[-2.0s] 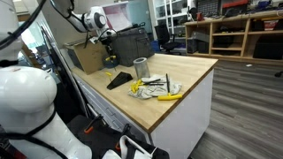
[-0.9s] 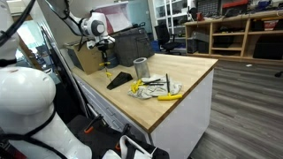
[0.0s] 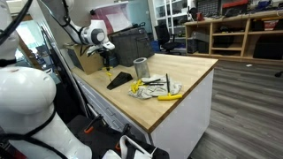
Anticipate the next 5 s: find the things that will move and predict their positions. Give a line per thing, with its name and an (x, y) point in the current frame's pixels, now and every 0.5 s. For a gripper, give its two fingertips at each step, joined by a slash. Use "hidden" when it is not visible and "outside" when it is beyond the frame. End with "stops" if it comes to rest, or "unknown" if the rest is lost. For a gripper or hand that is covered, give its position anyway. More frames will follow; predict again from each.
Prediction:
yellow T-handle hex key: (108, 71) (109, 69) (109, 67) (109, 66) (108, 66) (107, 66) (109, 66) (110, 66) (109, 67) stops
gripper: (109, 70)/(109, 69) (109, 68)/(109, 67) (105, 65)/(105, 64) (109, 64)/(108, 64) (109, 63)/(107, 63) (108, 64)/(107, 64) (110, 64)/(108, 64) (110, 62)/(108, 63) (107, 65)/(105, 65) stops

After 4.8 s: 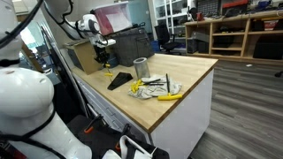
yellow T-handle hex key: (109, 68) (110, 70) (111, 71) (112, 72) (112, 72) (112, 73) stops
gripper: (107, 67)/(105, 67) (107, 67)/(106, 67) (108, 69)/(106, 70) (112, 70)/(110, 71) (112, 70)/(110, 71) (111, 71)/(110, 72) stops

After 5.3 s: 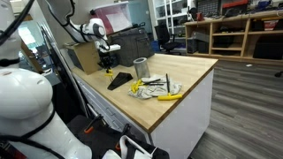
gripper: (110, 72)/(108, 73) (110, 72)/(108, 73) (110, 72)/(108, 73) (110, 72)/(108, 73) (111, 72)/(105, 75) (112, 70)/(103, 74) (114, 63)/(104, 66) (117, 61)/(105, 64) (116, 62)/(105, 63) (116, 57)/(107, 56) (114, 48)/(106, 47)

